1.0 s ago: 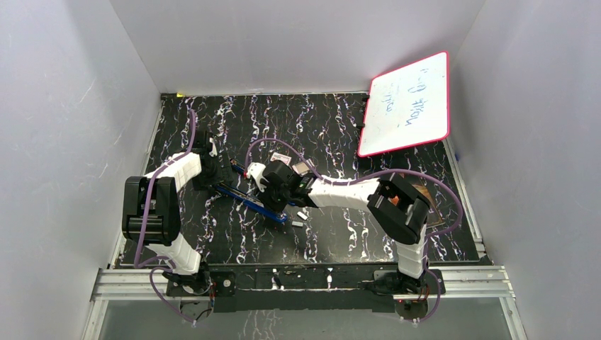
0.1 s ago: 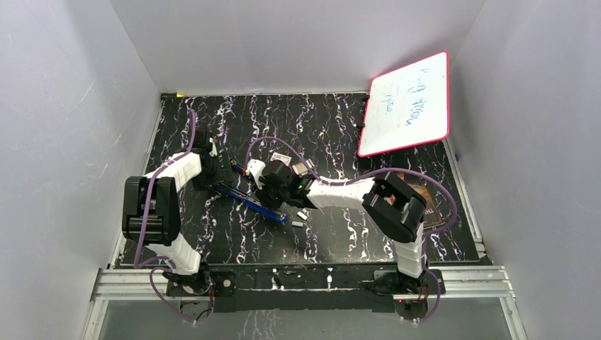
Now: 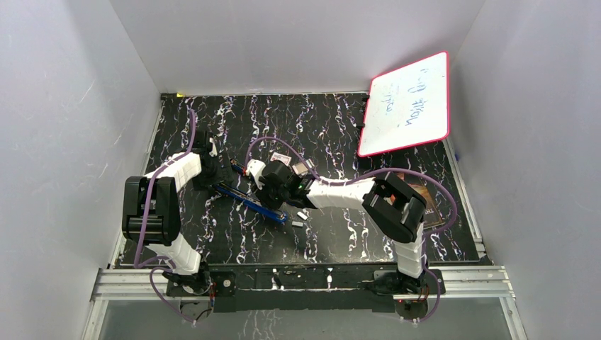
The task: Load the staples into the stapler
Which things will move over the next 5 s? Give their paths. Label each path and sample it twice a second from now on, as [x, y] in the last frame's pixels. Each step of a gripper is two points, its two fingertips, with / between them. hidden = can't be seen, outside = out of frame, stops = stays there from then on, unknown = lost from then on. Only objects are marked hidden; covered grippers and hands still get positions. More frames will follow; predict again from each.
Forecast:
silver staple strip: [297, 224] [297, 224] [297, 224] [297, 224] [297, 224] [297, 224] [295, 221] [293, 218] [288, 204] [281, 183] [278, 185]
right gripper: [255, 199]/[258, 194] [259, 201]/[262, 195] [279, 208]/[282, 202] [297, 224]/[299, 217] [299, 227]/[301, 220] [298, 227]/[299, 221] [296, 224]/[298, 220] [294, 221]/[296, 216] [289, 207]/[291, 202] [281, 186]/[283, 181] [279, 188]/[281, 183]

